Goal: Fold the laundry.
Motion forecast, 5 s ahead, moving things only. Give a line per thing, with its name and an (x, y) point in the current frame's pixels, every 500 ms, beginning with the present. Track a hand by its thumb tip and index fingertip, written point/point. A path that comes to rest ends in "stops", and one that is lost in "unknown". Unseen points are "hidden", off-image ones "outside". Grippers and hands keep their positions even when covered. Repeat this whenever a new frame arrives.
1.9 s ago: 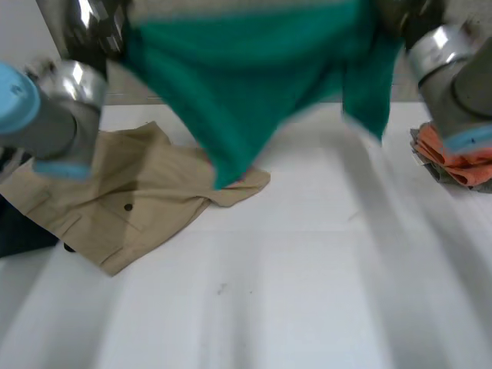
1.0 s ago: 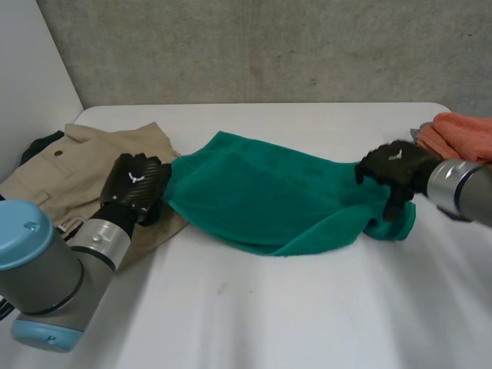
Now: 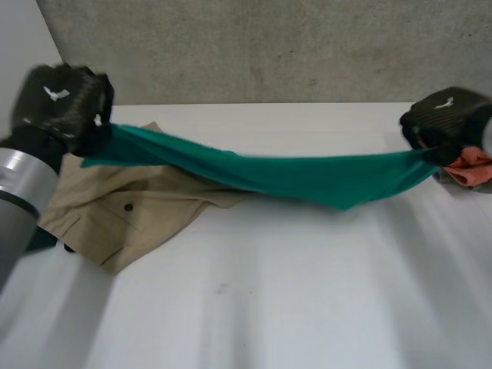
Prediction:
green towel: (277, 171) (274, 202) (273, 220) (266, 103) (260, 117) (270, 212) (278, 211) (278, 199) (277, 197) (277, 197) (292, 197)
left robot hand: (106, 137)/(110, 121) (129, 185)/(135, 168) (144, 214)/(151, 195) outside (152, 228)/(161, 211) (138, 252)/(152, 232) (150, 185)/(162, 165) (170, 158)/(188, 110) (152, 163)/(169, 101) (141, 185)/(154, 124) (133, 194)/(142, 129)
right robot hand: (427, 158)/(414, 146) (415, 209)/(396, 192) (404, 226)/(384, 208) outside (391, 191)/(381, 175) (418, 232)/(401, 217) (411, 185)/(398, 168) (389, 172)/(376, 132) (392, 180)/(373, 125) (400, 207)/(382, 161) (437, 219)/(424, 193)

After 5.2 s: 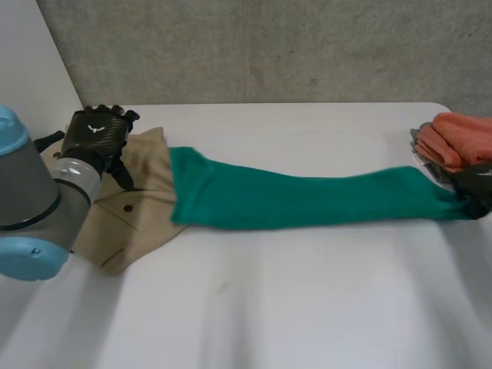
green towel: (307, 197) (283, 196) (274, 201) (275, 201) (266, 200) (265, 199) (280, 205) (294, 212) (303, 215) (301, 216) (293, 220)
left robot hand: (129, 187)/(138, 117) (128, 198)/(138, 123) (176, 192)/(194, 114) (282, 239)/(315, 175) (197, 184)/(206, 138) (190, 209)/(201, 146) (195, 194)/(208, 125) (201, 178)/(215, 104) (241, 176)/(260, 99) (289, 232)/(309, 168) (258, 234)/(277, 171)
right robot hand: (469, 213)/(458, 197) (284, 191)/(270, 175) (296, 196)/(269, 139) (347, 243)/(322, 183) (344, 239)/(327, 196) (337, 239)/(320, 201) (325, 232)/(298, 183) (313, 224)/(277, 165) (331, 197)/(308, 124) (356, 220)/(335, 161) (334, 237)/(305, 178)

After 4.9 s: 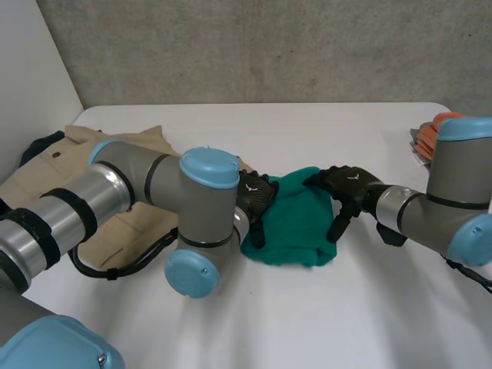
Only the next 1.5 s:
left robot hand: (259, 245)/(276, 187) (255, 188)/(283, 107) (273, 201)/(322, 107) (287, 219)/(350, 119)
right robot hand: (331, 238)/(304, 182) (345, 231)/(312, 164) (325, 241)/(299, 180) (307, 250)/(288, 194)

